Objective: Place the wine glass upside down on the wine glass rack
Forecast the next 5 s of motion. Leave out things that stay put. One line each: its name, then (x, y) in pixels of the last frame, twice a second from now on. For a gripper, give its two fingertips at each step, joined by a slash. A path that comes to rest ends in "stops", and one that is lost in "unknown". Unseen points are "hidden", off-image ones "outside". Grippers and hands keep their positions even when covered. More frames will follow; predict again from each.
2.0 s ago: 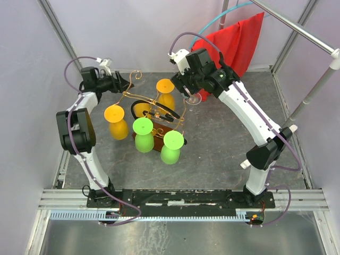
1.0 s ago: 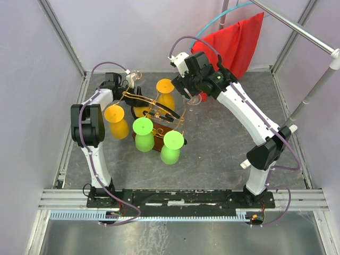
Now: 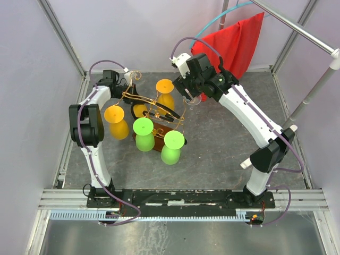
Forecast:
orange wine glass: (143, 112) (145, 112) (146, 112) (145, 113) (145, 113) (145, 116) (145, 120) (146, 119) (148, 120) (151, 123) (150, 126)
gold wire glass rack with wooden base: (158, 118) (158, 118) (158, 118) (159, 118) (159, 118) (159, 121) (158, 123) (160, 123) (162, 123) (164, 126) (164, 127)
orange wine glass: (117, 123) (117, 123) (117, 123) (117, 124) (117, 124) (119, 129) (122, 135) (122, 134) (123, 133) (125, 136) (127, 140)
orange wine glass: (166, 97) (166, 97) (166, 97) (166, 97) (166, 98) (165, 99) (164, 100) (167, 101) (170, 102) (173, 105) (172, 105)
green wine glass: (144, 135) (144, 135) (144, 136) (144, 136) (144, 136) (148, 139) (152, 141) (152, 142) (152, 144) (155, 147) (158, 148)
green wine glass: (172, 148) (172, 148) (172, 148) (172, 148) (173, 148) (177, 148) (182, 149) (182, 151) (182, 153) (185, 157) (188, 157)
clear wine glass: (191, 108) (191, 108) (191, 108) (192, 108) (192, 108) (191, 107) (191, 106) (193, 108) (196, 111) (199, 115) (199, 114)
robot's left gripper: (144, 103)/(144, 103) (136, 100)/(138, 101) (137, 102)/(140, 103) (141, 103)/(144, 105) (141, 105)/(143, 106) (143, 108)/(143, 108) (144, 109)/(144, 109) (144, 107)/(144, 107) (147, 106)/(147, 106) (150, 110)/(150, 110) (150, 116)/(150, 116)

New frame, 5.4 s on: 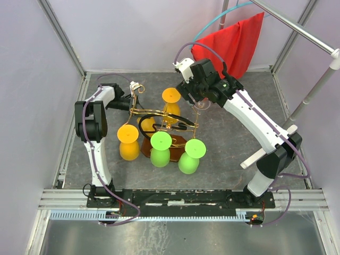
orange wine glass: (150, 129) (151, 129) (153, 129) (153, 126) (154, 122) (155, 119) stops
gold wire glass rack with wooden base: (165, 129) (166, 130) (167, 130) (167, 128) (167, 126) (167, 123) stops
orange wine glass: (129, 143) (130, 143) (131, 143) (130, 139) (129, 134) (129, 130) (129, 127) (129, 127) (129, 128) stops
orange wine glass: (172, 106) (173, 107) (174, 108) (175, 106) (176, 104) (177, 103) (177, 102) stops
green wine glass: (160, 149) (162, 150) (162, 151) (161, 148) (159, 145) (157, 142) (156, 141) (156, 141) (158, 141) stops
green wine glass: (191, 157) (192, 158) (193, 159) (191, 158) (188, 156) (186, 154) (184, 154) (184, 154) (187, 154) (192, 153) (190, 153)
robot's left gripper: (151, 118)/(151, 118) (152, 120)/(152, 120) (152, 118)/(152, 117) (152, 111)/(152, 111) (153, 109)/(153, 109) (154, 107)/(154, 107) (155, 95)/(157, 97) (157, 95)/(159, 97) (155, 99)/(158, 100) (153, 95)/(157, 97) (153, 102)/(156, 103)
robot's right gripper: (188, 99)/(201, 87) (188, 100)/(201, 88) (186, 97)/(199, 85) (186, 98)/(199, 86) (186, 98)/(199, 86) (190, 100)/(203, 88) (191, 101)/(203, 88) (194, 100)/(207, 87) (199, 101)/(214, 90) (221, 108)/(239, 102) (223, 102)/(241, 96)

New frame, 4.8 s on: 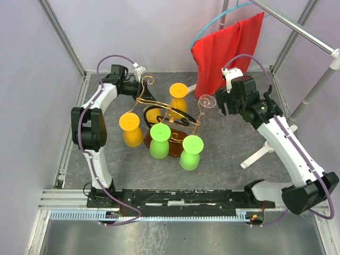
orange wine glass: (156, 118) (155, 119) (154, 122) (155, 124) (156, 126) (158, 127) (161, 126) (168, 125) (168, 119) (164, 117) (155, 114)
gold wire glass rack with wooden base: (168, 122) (168, 122) (168, 123) (169, 124) (171, 125) (172, 125) (175, 126) stops
orange wine glass: (131, 130) (131, 129) (132, 133) (134, 137) (136, 141) (139, 143) (142, 142) stops
green wine glass: (160, 141) (160, 141) (162, 142) (165, 144) (168, 146) (171, 148) (174, 148) stops
green wine glass: (191, 153) (189, 152) (192, 153) (195, 153) (199, 153) (202, 153) (205, 154) stops
robot's left gripper: (153, 100)/(157, 102) (153, 111)/(156, 112) (155, 111)/(155, 111) (156, 112)/(157, 113) (157, 113)/(157, 113) (159, 114)/(159, 115) (162, 114)/(162, 114) (165, 112)/(165, 112) (164, 106)/(164, 106) (160, 104)/(160, 104) (149, 100)/(149, 100)
robot's right gripper: (222, 107)/(241, 101) (222, 96)/(241, 89) stops

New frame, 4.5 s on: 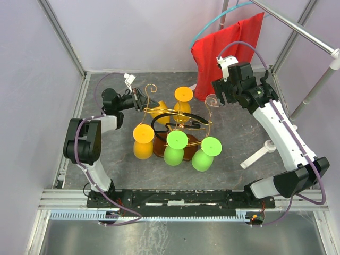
orange wine glass: (164, 116) (154, 114) (149, 112) (149, 104) (148, 99) (137, 81) (136, 62) (139, 50) (145, 54) (148, 57) (148, 56)
orange wine glass: (143, 142) (143, 142) (139, 133) (137, 128) stops
green wine glass: (175, 148) (175, 148) (167, 144) (163, 142) stops
green wine glass: (206, 154) (206, 154) (197, 156) (192, 156) stops
robot's left gripper: (159, 104)/(159, 104) (149, 100)/(149, 100) (141, 100)/(141, 100) (141, 93)/(141, 93) (142, 90)/(142, 90) (128, 73)/(128, 73) (117, 50)/(117, 50) (131, 44)/(131, 44) (135, 49)/(135, 49) (139, 52)/(139, 52) (140, 52)/(140, 52)
robot's right gripper: (222, 98)/(240, 90) (222, 98)/(240, 90) (222, 98)/(241, 90) (222, 98)/(240, 90) (222, 94)/(241, 86) (216, 90)/(235, 83) (203, 71)/(222, 65) (186, 48)/(202, 43) (172, 46)/(186, 42) (164, 55)/(176, 52) (165, 61)/(171, 59)

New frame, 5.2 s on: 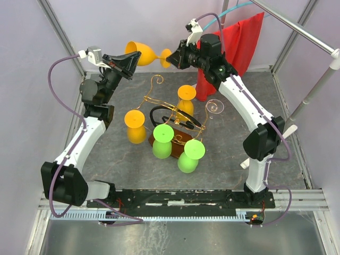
orange wine glass: (147, 55) (149, 55) (170, 59) (185, 66) (176, 82) (167, 93) (161, 94) (154, 92) (149, 90) (156, 91) (162, 92)
robot's left gripper: (139, 51)/(139, 51) (128, 53)/(142, 57) (112, 54)/(131, 54) (106, 63)/(126, 60) (101, 64)/(122, 61) (98, 69)/(118, 65) (96, 71)/(116, 66) (97, 72)/(117, 67) (98, 72)/(118, 67) (101, 72)/(121, 68) (101, 69)/(120, 64)
robot's right gripper: (167, 59)/(167, 59) (169, 52)/(169, 52) (194, 43)/(194, 43) (202, 56)/(202, 56) (186, 68)/(186, 68) (172, 78)/(172, 78) (159, 88)/(159, 88) (152, 82)/(152, 82) (152, 76)/(152, 76) (161, 75)/(161, 75) (169, 80)/(169, 78)

